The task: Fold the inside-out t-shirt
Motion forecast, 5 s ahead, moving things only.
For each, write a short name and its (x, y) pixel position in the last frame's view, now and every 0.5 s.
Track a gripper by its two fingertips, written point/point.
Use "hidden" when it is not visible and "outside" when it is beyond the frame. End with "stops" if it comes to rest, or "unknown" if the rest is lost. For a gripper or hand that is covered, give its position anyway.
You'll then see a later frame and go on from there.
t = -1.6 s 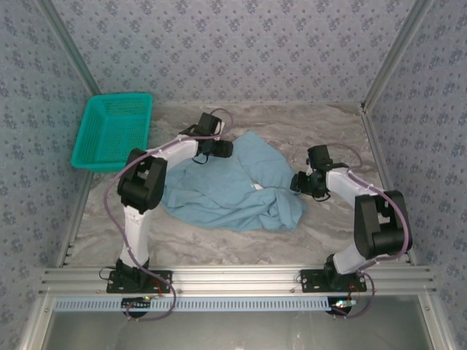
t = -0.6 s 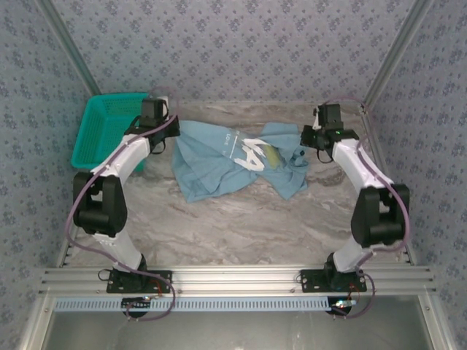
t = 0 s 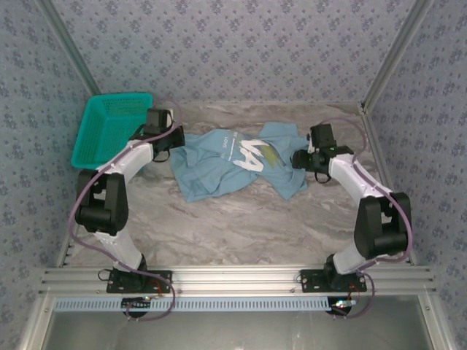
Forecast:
light blue t-shirt: (237, 160) (237, 160) (236, 164) (234, 172) stops
robot's left gripper: (181, 137)/(181, 137) (181, 134)/(181, 134) (161, 128)/(161, 128) (166, 129)/(173, 128) (188, 158)/(203, 157) (231, 179)/(245, 185) (269, 182)/(278, 200) (270, 180)/(273, 185) (256, 163)/(262, 169) (266, 190)/(270, 201) (266, 184)/(266, 184)
robot's right gripper: (297, 162)/(312, 164) (291, 186)/(292, 186) (292, 181)/(293, 182) (291, 175)/(301, 180) (266, 204)/(271, 205) (264, 161)/(267, 166) (280, 156)/(288, 163) (292, 165)/(301, 171) (292, 171)/(302, 176) (293, 176)/(303, 182) (293, 178)/(303, 183)

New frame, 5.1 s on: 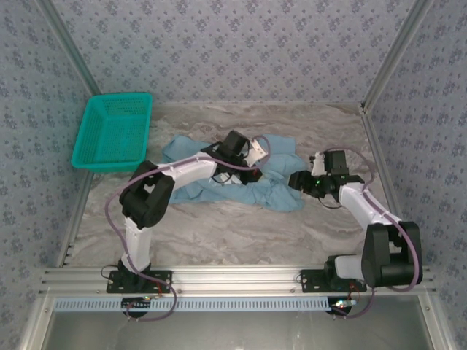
light blue t-shirt: (232, 174) (232, 174) (232, 174) (232, 174) (234, 173) (234, 171) (235, 170) (237, 169) (237, 169) (240, 168) (242, 167)
robot's left gripper: (262, 177)/(262, 177) (263, 173)/(263, 173) (263, 174)/(263, 174) (263, 174)/(263, 174) (232, 165)/(240, 168) (173, 179)/(187, 177) (172, 159)/(184, 157) (178, 165)/(186, 164) (183, 169)/(184, 168) (174, 144)/(174, 144) (192, 147)/(194, 146)
robot's right gripper: (289, 182)/(299, 186) (267, 181)/(275, 178) (265, 181)/(273, 178) (264, 177)/(266, 176) (275, 175)/(276, 175) (294, 156)/(294, 156) (298, 153)/(298, 153) (302, 148)/(302, 148) (303, 149)/(303, 149) (314, 132)/(314, 132) (321, 130)/(322, 130)

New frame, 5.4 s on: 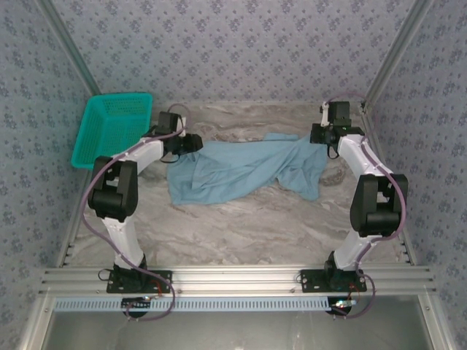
light blue t-shirt: (244, 166) (244, 166) (244, 166) (244, 148) (245, 131) (245, 152) (244, 128) (254, 85) (260, 109) (263, 150) (266, 175)
robot's left gripper: (192, 147)/(201, 144) (195, 151)/(204, 149) (200, 147)/(201, 147) (181, 117)/(181, 117) (134, 85)/(134, 85) (89, 85)/(89, 85) (135, 57)/(135, 57) (129, 42)/(129, 42) (194, 192)/(194, 192) (198, 207)/(208, 206) (182, 146)/(195, 143)
robot's right gripper: (318, 133)/(319, 133) (319, 133)/(319, 133) (320, 132)/(320, 132) (329, 115)/(329, 116) (365, 90)/(365, 90) (406, 100)/(407, 99) (369, 47)/(369, 47) (378, 33)/(379, 33) (339, 181)/(339, 181) (335, 186)/(348, 192) (277, 157)/(288, 158)

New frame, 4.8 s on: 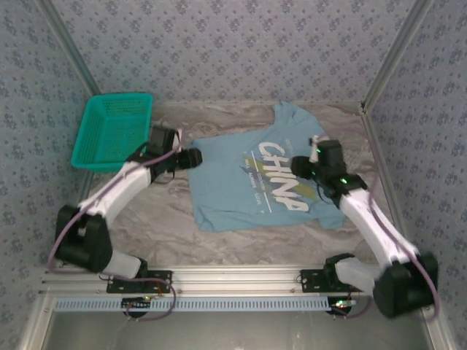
light blue t-shirt: (266, 175) (266, 174) (266, 174) (266, 173) (266, 171) (267, 171) (269, 171) (263, 168) (250, 164) stops
robot's left gripper: (185, 161)/(199, 158) (185, 142)/(193, 141) (188, 144)/(194, 143) (191, 140)/(192, 140) (182, 136)/(182, 136) (175, 130)/(182, 126) (198, 146)/(207, 143) (208, 157)/(216, 154) (182, 146)/(191, 142) (192, 147)/(202, 144) (195, 163)/(205, 160)
robot's right gripper: (296, 162)/(311, 163) (266, 142)/(275, 143) (264, 141)/(271, 143) (269, 147)/(273, 148) (282, 152)/(283, 153) (282, 151)/(284, 152) (297, 146)/(307, 151) (287, 159)/(296, 163) (261, 146)/(270, 149) (301, 196)/(316, 200) (297, 211)/(302, 213)

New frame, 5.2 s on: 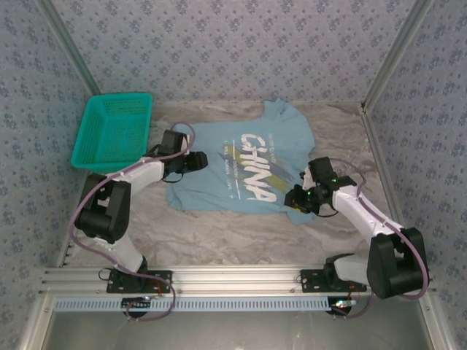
robot's right gripper: (286, 204)/(291, 206) (302, 221)/(313, 228) (301, 209)/(311, 216) (301, 204)/(306, 207) (295, 203)/(296, 203) (273, 197)/(280, 197) (295, 196)/(305, 198) (282, 204)/(292, 204) (283, 197)/(292, 197) (304, 198)/(311, 202) (301, 195)/(307, 199)

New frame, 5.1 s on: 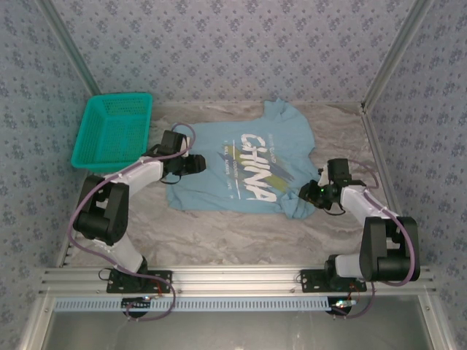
light blue t-shirt: (247, 163) (247, 163) (247, 163) (247, 163) (247, 163) (247, 163) (247, 161) (258, 132) (252, 150) (247, 168) (251, 110)
robot's left gripper: (192, 168)/(203, 165) (190, 167)/(201, 165) (167, 188)/(180, 184) (176, 194)/(186, 188) (185, 184)/(193, 180) (182, 186)/(185, 185) (176, 185)/(176, 185) (137, 121)/(137, 121) (72, 95)/(72, 95) (110, 64)/(110, 64) (124, 60)/(124, 60)
robot's right gripper: (300, 195)/(306, 199) (304, 195)/(304, 195) (308, 179)/(309, 180) (307, 180)/(308, 180) (308, 180)/(308, 180) (309, 178)/(309, 179) (316, 172)/(317, 172) (369, 107)/(370, 107) (462, 77)/(462, 77) (436, 23)/(437, 23) (412, 15)/(413, 15)

